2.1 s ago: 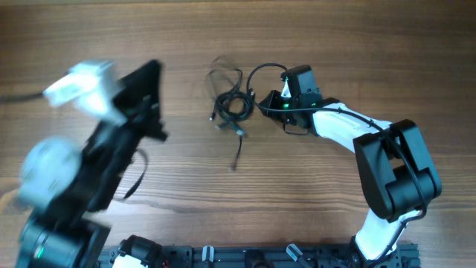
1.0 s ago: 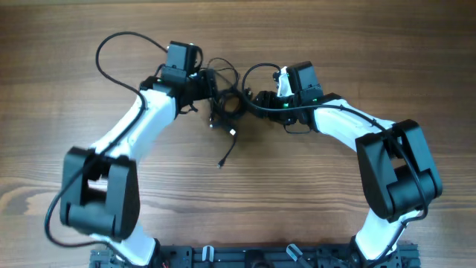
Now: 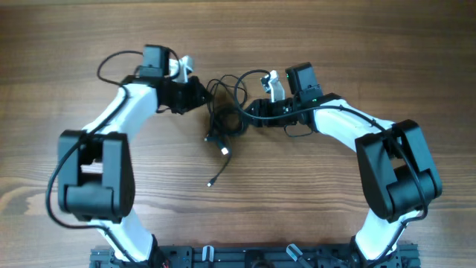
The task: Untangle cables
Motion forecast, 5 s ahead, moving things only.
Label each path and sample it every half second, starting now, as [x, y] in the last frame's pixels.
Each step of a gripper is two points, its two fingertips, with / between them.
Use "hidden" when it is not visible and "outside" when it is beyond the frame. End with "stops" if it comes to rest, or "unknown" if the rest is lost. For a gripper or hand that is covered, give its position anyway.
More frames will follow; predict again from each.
tangled black cable bundle: [225, 119] [223, 119] [221, 119] [209, 109] [199, 109] [216, 112] [218, 109] [220, 107] [212, 113] [221, 120] [219, 124]
robot's left gripper: [210, 99]/[214, 98] [201, 112]/[214, 108] [214, 121]/[215, 120] [198, 103]/[198, 103] [194, 98]/[194, 98] [216, 104]/[216, 104] [227, 97]/[228, 97] [213, 86]/[213, 86] [201, 93]/[201, 93] [220, 89]/[220, 89] [203, 108]/[209, 106]
robot's right gripper: [240, 118]/[252, 118] [238, 114]/[250, 113] [229, 115]/[243, 112] [230, 122]/[234, 121] [222, 118]/[232, 118] [228, 115]/[238, 117] [234, 113]/[246, 115] [239, 108]/[252, 110] [239, 104]/[252, 107] [249, 98]/[261, 102] [251, 98]/[263, 102]

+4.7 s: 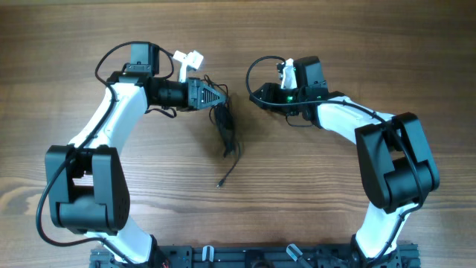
tangled black cable bundle: [225, 124] [216, 125] [213, 125] [214, 125] [214, 125] [213, 126] stops
robot's left gripper: [223, 98]/[223, 98] [185, 113]/[198, 107] [179, 112]/[197, 101] [167, 105]/[191, 88] [195, 109]/[212, 100] [209, 117]/[220, 112] [211, 119]/[217, 116] [211, 119]/[217, 115] [220, 122]/[220, 121] [217, 120]/[218, 119] [204, 137]/[218, 132]
robot's right gripper: [251, 97]/[263, 101] [250, 99]/[261, 102] [223, 113]/[238, 113] [218, 119]/[232, 116] [218, 121]/[227, 120] [223, 116]/[224, 117] stops

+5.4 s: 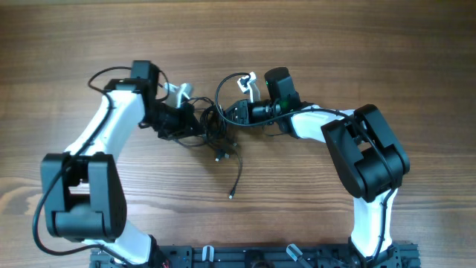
robot's left gripper: [204, 131]/[204, 131] [199, 110]/[217, 103] [211, 114]/[224, 109] [218, 109]/[220, 108] [215, 110]/[215, 110] [189, 116]/[200, 109] [199, 130]/[215, 123] [211, 127]/[222, 124] [211, 129]/[211, 129] [193, 173]/[207, 169] [185, 142]/[207, 134]
robot's right gripper: [220, 117]/[222, 117] [220, 117]/[222, 117] [220, 117]/[222, 117] [220, 117]/[222, 117] [220, 117]/[222, 117] [220, 117]/[222, 117] [220, 117]/[222, 117] [220, 117]/[222, 117] [221, 116]/[223, 116] [223, 113]/[225, 113] [216, 102]/[218, 101]

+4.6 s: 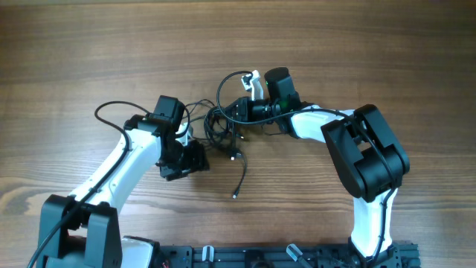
tangled black cable bundle: [219, 131] [220, 132] [220, 132] [221, 129] [221, 116] [216, 113] [217, 117] [222, 123] [225, 125] [225, 126] [226, 128]
robot's left gripper: [188, 174]/[209, 168] [186, 133]/[208, 126] [188, 120]/[208, 114] [208, 128]/[210, 128] [206, 91]/[206, 91] [200, 100]/[201, 100] [197, 108]/[197, 108] [213, 112]/[213, 112] [219, 110]/[219, 110] [221, 110]/[221, 110] [221, 125]/[221, 125]
robot's right gripper: [223, 113]/[225, 113] [215, 97]/[216, 97] [232, 122]/[235, 122] [233, 123]/[239, 123] [223, 125]/[229, 125] [228, 110]/[233, 109] [237, 104]/[239, 102] [237, 108]/[239, 108] [238, 105]/[242, 106] [240, 108]/[247, 109] [237, 107]/[242, 105]

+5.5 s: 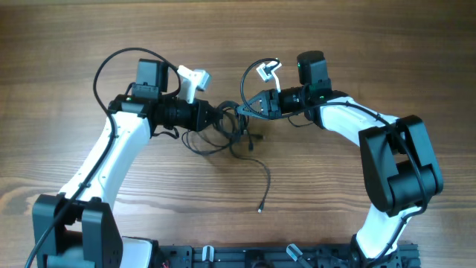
tangled black cable bundle: [229, 131] [230, 130] [233, 127] [235, 124] [235, 123] [235, 123] stops
robot's left gripper: [220, 115]/[220, 115] [213, 110]/[225, 112] [226, 123]/[234, 124] [230, 117]/[239, 118] [227, 119]/[228, 119] [223, 119]/[223, 119] [213, 133]/[214, 133] [215, 129]/[230, 131] [220, 123]/[224, 124] [197, 133]/[197, 133] [183, 107]/[197, 106]
robot's right gripper: [238, 111]/[239, 110] [238, 110]/[239, 109] [241, 101]/[242, 101] stops

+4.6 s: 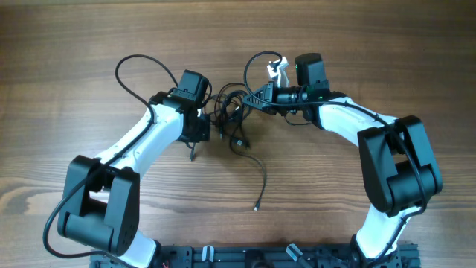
tangled black cable bundle: [232, 120] [233, 120] [233, 121] [234, 121] [235, 121] [233, 116] [231, 111] [230, 113] [229, 115] [221, 116] [210, 110]
robot's left gripper: [194, 134]/[195, 134] [194, 108]/[209, 108] [222, 111]/[237, 116] [227, 117]/[227, 117] [218, 143]/[218, 143] [212, 151]/[228, 155] [199, 100]/[218, 101] [201, 110]/[216, 108] [212, 101]/[217, 101] [203, 109]/[203, 109] [196, 102]/[196, 102]
robot's right gripper: [245, 100]/[245, 101] [245, 100]/[245, 101] [245, 100]/[245, 101] [245, 100]/[245, 101] [245, 100]/[245, 100] [244, 93]/[244, 94] [236, 88]/[236, 88] [235, 93]/[235, 93] [235, 94]/[235, 94] [236, 100]/[237, 102] [244, 116]/[250, 118]

